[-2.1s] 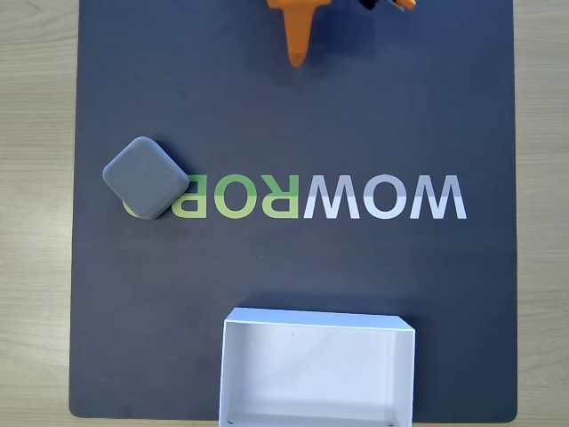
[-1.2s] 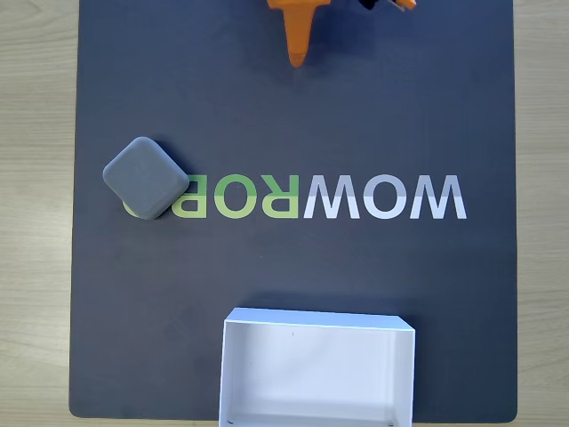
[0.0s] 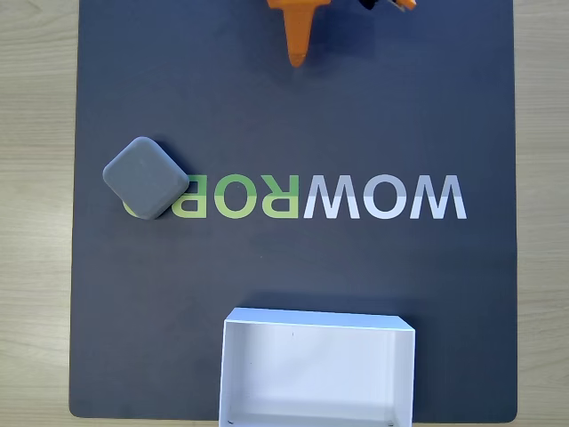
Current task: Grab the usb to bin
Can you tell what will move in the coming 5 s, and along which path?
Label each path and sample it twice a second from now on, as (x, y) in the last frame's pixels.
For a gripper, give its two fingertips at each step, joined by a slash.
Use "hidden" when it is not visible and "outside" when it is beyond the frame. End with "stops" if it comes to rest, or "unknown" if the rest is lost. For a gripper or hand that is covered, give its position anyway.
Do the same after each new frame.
gray rounded square case: (146, 178) (146, 178) (146, 178) (146, 178) (146, 178) (146, 178) (146, 178) (148, 177) (152, 175) (217, 217) (439, 202)
gripper: (291, 50)/(293, 53) (291, 50)/(293, 53) (289, 54)/(292, 59) (199, 89)/(197, 96) (170, 71)/(142, 152) (172, 110)/(134, 178) (169, 128)/(131, 195) (174, 139)/(146, 207) (174, 139)/(158, 177) (194, 171)/(195, 226) (357, 149)/(433, 181)

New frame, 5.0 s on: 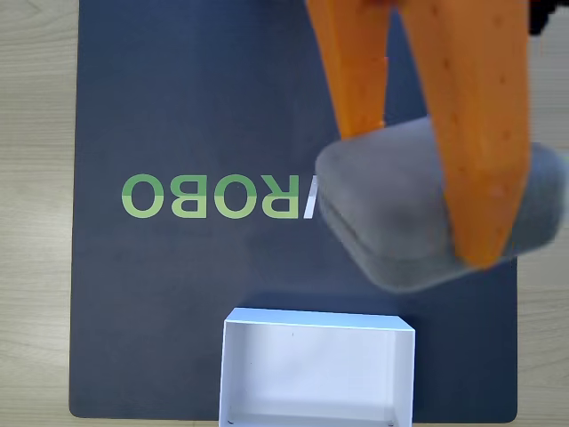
gray rounded square case: (439, 202) (393, 290) (347, 379) (328, 391) (320, 386) stops
gripper: (357, 149)/(433, 181) (331, 329)/(358, 391) (328, 376)/outside (328, 371)/outside (355, 404)/outside (342, 198)/(353, 211) (306, 72)/(307, 73) (290, 51)/(290, 51) stops

